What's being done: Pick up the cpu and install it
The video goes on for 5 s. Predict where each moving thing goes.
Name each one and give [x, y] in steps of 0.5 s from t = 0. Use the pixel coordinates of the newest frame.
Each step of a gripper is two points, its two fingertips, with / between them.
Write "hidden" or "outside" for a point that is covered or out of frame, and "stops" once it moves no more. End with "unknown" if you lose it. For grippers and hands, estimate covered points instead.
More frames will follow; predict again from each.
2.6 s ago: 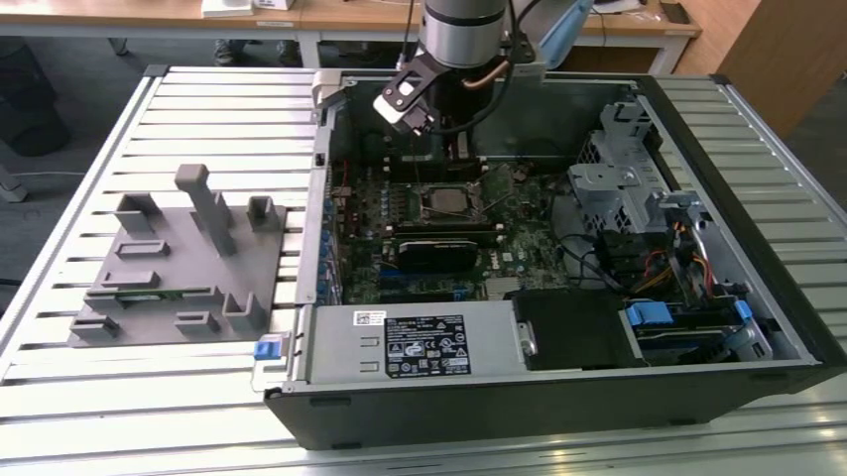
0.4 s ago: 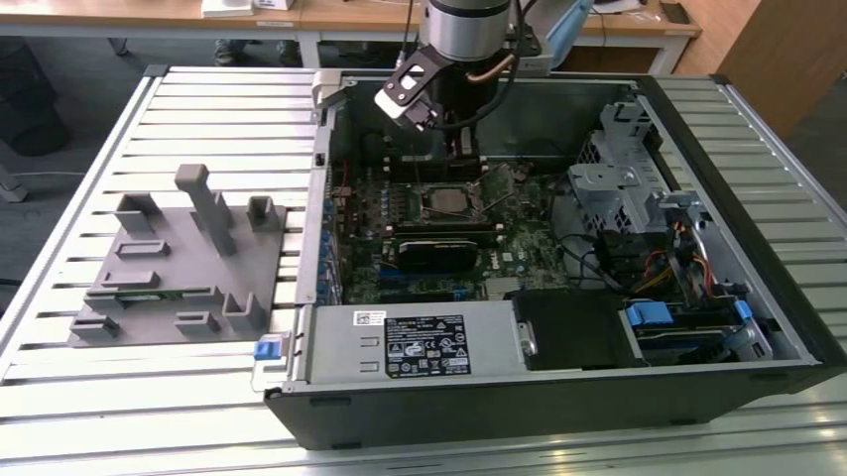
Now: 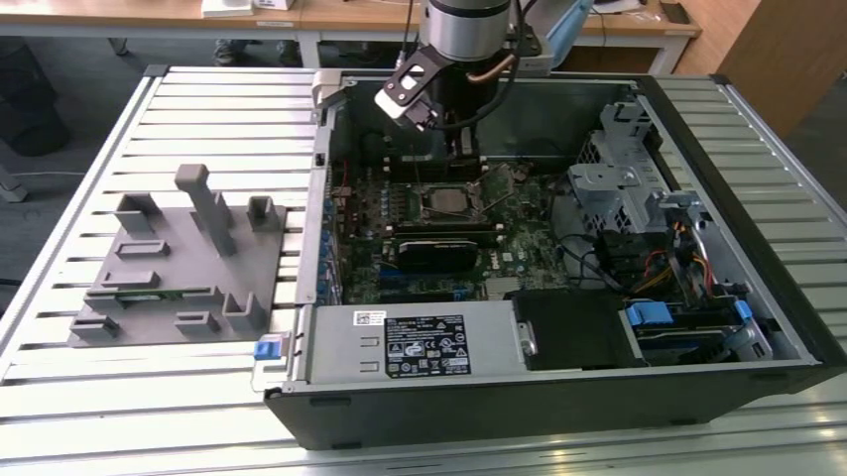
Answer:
gripper: [454, 178]/[454, 177] [454, 177]/[454, 177] [454, 177]/[454, 177] [455, 177]/[455, 177] [456, 176]/[456, 176] [457, 173]/[457, 173] [466, 173]/[466, 173] [480, 173]/[480, 173] [493, 173]/[493, 172] [501, 172]/[501, 172] [507, 173]/[507, 172]

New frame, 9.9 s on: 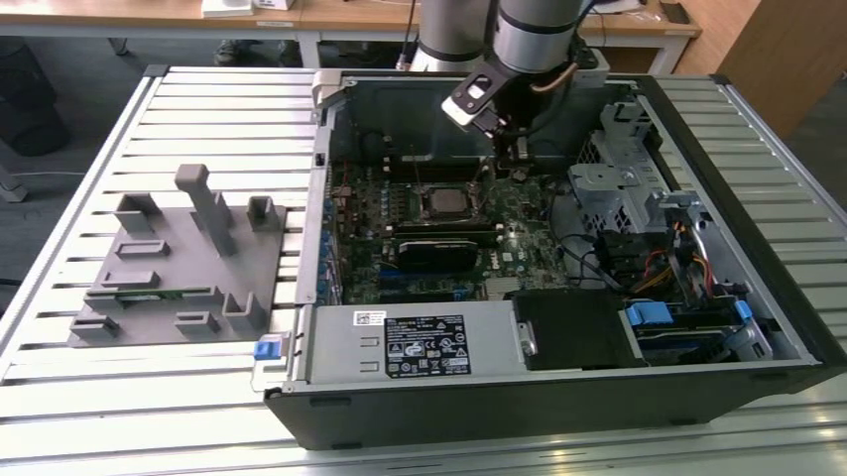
metal CPU socket retention frame: [479, 184] [478, 184] [477, 184] [476, 184] [476, 184] [475, 184] [474, 184] [472, 185] [465, 190] [457, 196] [450, 201]

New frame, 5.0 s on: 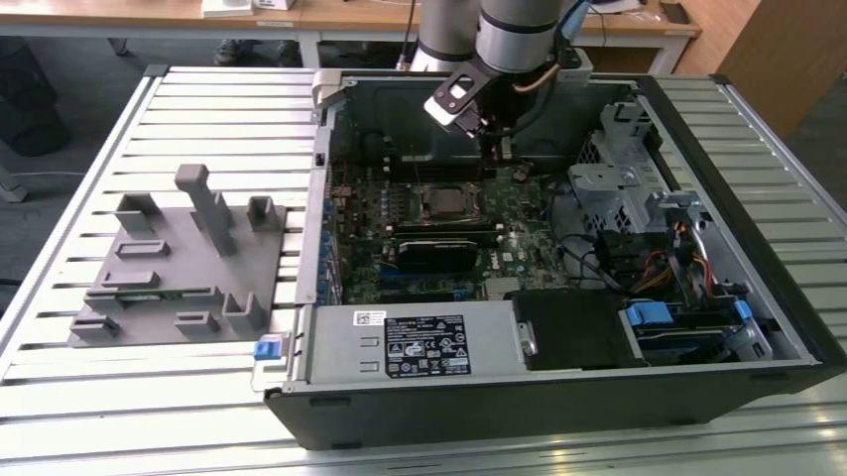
gripper: [485, 180]/[485, 180] [483, 180]/[483, 180] [472, 181]/[472, 181] [458, 183]/[458, 182] [447, 188]/[447, 188] [440, 190]/[440, 190] [437, 194]/[437, 194] [435, 198]/[435, 198] [434, 202]/[433, 201] stops

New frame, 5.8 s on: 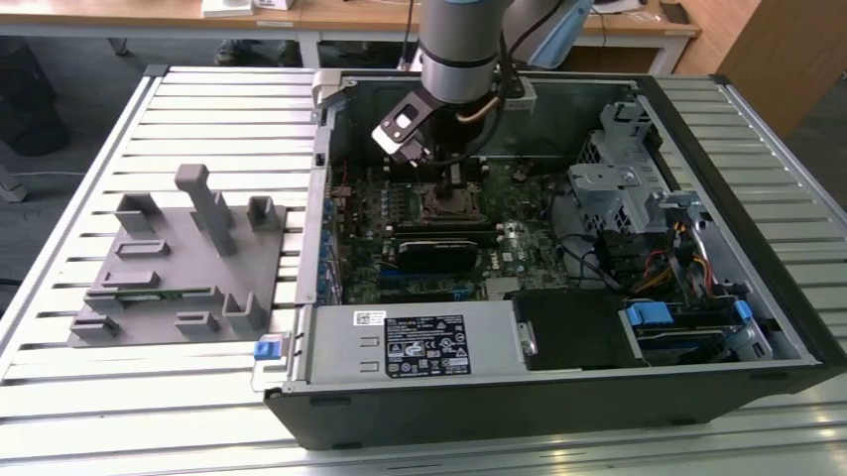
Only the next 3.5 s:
gripper: [444, 199]/[444, 199] [449, 197]/[449, 197] [451, 197]/[451, 197] [451, 197]/[451, 197] [451, 197]/[451, 196] [452, 191]/[452, 191] [453, 184]/[453, 183] [454, 173]/[454, 173]

